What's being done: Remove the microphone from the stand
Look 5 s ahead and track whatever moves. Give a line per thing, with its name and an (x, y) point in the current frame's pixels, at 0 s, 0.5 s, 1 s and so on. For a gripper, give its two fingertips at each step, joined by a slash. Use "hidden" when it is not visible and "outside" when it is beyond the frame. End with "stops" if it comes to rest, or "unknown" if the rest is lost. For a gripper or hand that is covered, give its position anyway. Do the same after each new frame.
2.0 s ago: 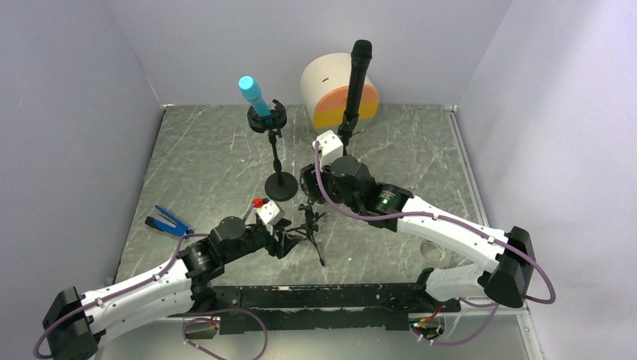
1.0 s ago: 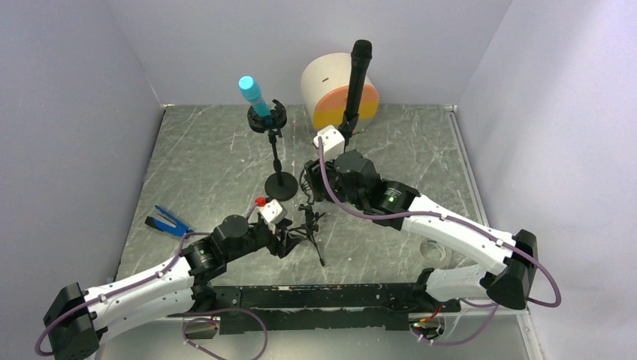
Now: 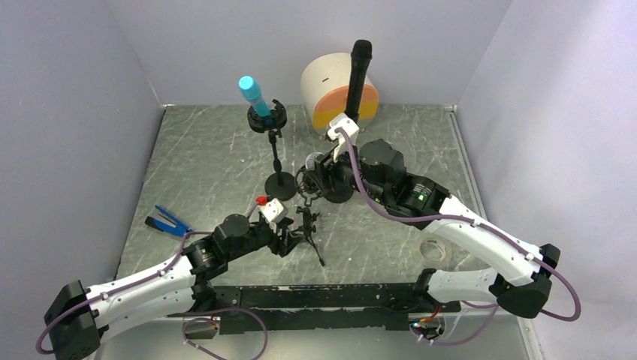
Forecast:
black microphone with silver head: (313, 172) (315, 166) (328, 158) (384, 175) (396, 209) (402, 231) (415, 232) (415, 235) (412, 236) (417, 238) (419, 239)
clear tape roll: (432, 251) (432, 251) (432, 251) (432, 251) (432, 251) (434, 250) (441, 248) (445, 246) (447, 246) (447, 246) hidden
robot's right gripper: (308, 169)/(323, 157) (310, 161)/(326, 147) (323, 146)/(339, 131) (384, 164)/(403, 155) (391, 195)/(410, 191) (390, 204)/(407, 204) (409, 199)/(427, 199) (406, 203)/(422, 205) (404, 207)/(420, 211) (412, 196)/(437, 202) (388, 183)/(406, 189)

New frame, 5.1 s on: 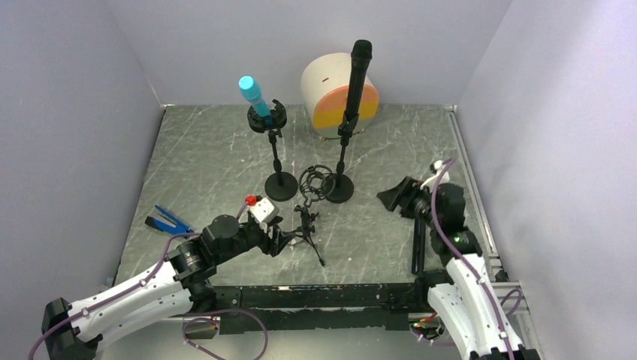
black microphone with silver head: (419, 239) (419, 239) (414, 238) (408, 237) (404, 237) (406, 237) stops
black tripod stand with shock mount: (310, 212) (310, 212) (308, 212) (307, 212) (305, 210) (309, 211) (335, 212) (351, 202) stops
robot's left gripper: (283, 219)/(295, 233) (272, 215)/(287, 228) (251, 211)/(268, 220) (245, 213)/(263, 221) stops
robot's right gripper: (379, 193)/(395, 198) (343, 212)/(358, 206) (303, 219)/(321, 208) (295, 216)/(315, 203) (296, 219)/(310, 207) (301, 217)/(309, 209) (332, 214)/(341, 207) (370, 187)/(375, 185) (354, 192)/(374, 189) (357, 179)/(372, 185) (348, 180)/(361, 186)

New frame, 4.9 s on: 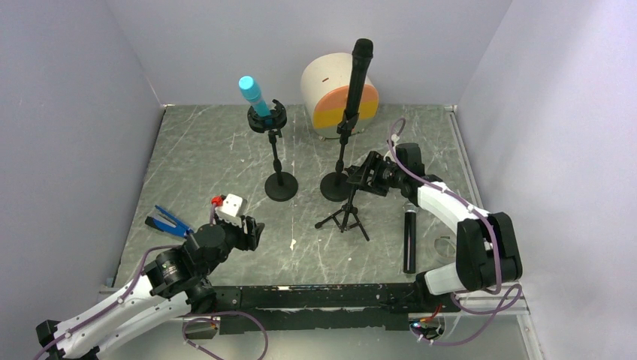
black tripod stand with shock mount: (352, 200) (352, 200) (352, 202) (367, 195) (384, 186) (403, 173) stops
robot's left gripper: (245, 216)/(263, 224) (245, 217)/(263, 224) (244, 217)/(262, 224) (244, 217)/(262, 224) (247, 217)/(265, 224) (247, 217)/(265, 225) (248, 217)/(266, 224) (252, 215)/(270, 223) (250, 204)/(276, 216) (248, 202)/(275, 215) (245, 202)/(272, 214)
robot's right gripper: (349, 180)/(361, 187) (348, 177)/(354, 181) (350, 183)/(352, 184) (364, 186)/(368, 183) (378, 175)/(383, 172) (393, 169)/(399, 166) (391, 166)/(405, 161) (395, 167)/(421, 165) (430, 141)/(458, 156) (413, 149)/(440, 166) (411, 146)/(436, 163)

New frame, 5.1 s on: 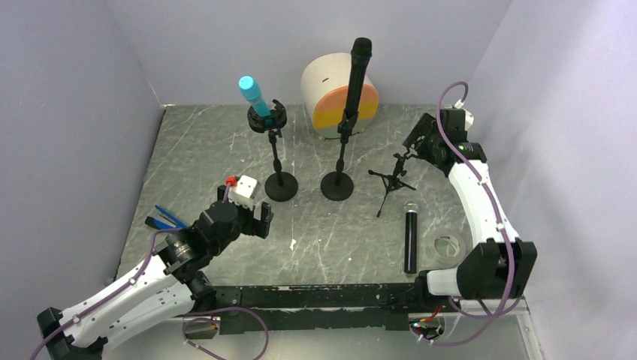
blue microphone: (255, 97) (255, 97) (255, 97) (255, 97) (255, 97) (260, 103) (260, 120) (269, 138) (277, 151) (277, 156) (278, 159)
round-base stand with shock mount: (275, 153) (275, 153) (275, 153) (275, 153) (275, 153) (278, 159) (278, 179) (285, 196) (292, 207) stops
robot's left gripper: (245, 202)/(272, 213) (241, 195)/(267, 203) (251, 163)/(275, 170) (266, 145)/(285, 155) (276, 142)/(284, 147) (283, 152)/(284, 152) (283, 172)/(283, 173) (287, 194)/(288, 195) (296, 201)/(297, 203) (295, 205)/(299, 215) (295, 205)/(299, 217)
robot's right gripper: (409, 143)/(434, 160) (407, 136)/(433, 150) (413, 148)/(440, 161) (391, 169)/(410, 174) (385, 177)/(401, 182) (381, 182)/(395, 187) (377, 185)/(389, 189) (375, 187)/(386, 188) (344, 209)/(356, 202) (322, 227)/(335, 214) (308, 236)/(322, 216)

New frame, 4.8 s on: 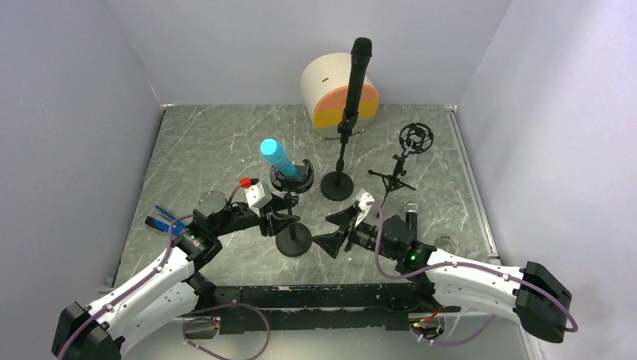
blue microphone: (279, 159) (278, 158) (281, 160) (280, 160) (279, 159) (277, 160) (277, 159) (277, 158) (278, 152) (271, 150) (270, 147)
robot's left gripper: (295, 205)/(300, 217) (294, 205)/(296, 213) (295, 209)/(296, 212) (296, 209)/(297, 211) (295, 206)/(297, 215) (296, 208)/(298, 217) (296, 206)/(297, 212) (296, 207)/(297, 214) (297, 207)/(297, 208) (292, 206)/(292, 207) (293, 203)/(293, 203)
robot's right gripper: (312, 236)/(325, 217) (304, 238)/(316, 217) (287, 235)/(298, 213) (284, 232)/(292, 212) (283, 225)/(286, 218) (283, 225)/(285, 218) (282, 225)/(285, 218) (282, 225)/(286, 217) (282, 223)/(286, 216) (280, 223)/(286, 217) (287, 227)/(301, 208)

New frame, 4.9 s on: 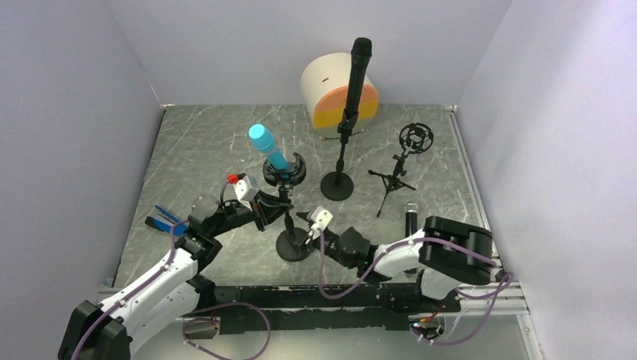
blue microphone: (269, 147) (275, 147) (277, 147) (275, 149) (277, 152) (282, 149) (285, 149) stops
robot's right gripper: (281, 232)/(295, 214) (288, 230)/(296, 211) (285, 230)/(289, 217) (283, 225)/(286, 220) (287, 223)/(292, 220) (291, 220)/(311, 202) (294, 233)/(303, 214) (288, 224)/(294, 213) (285, 221)/(290, 215) (285, 222)/(292, 217) (291, 225)/(305, 207)

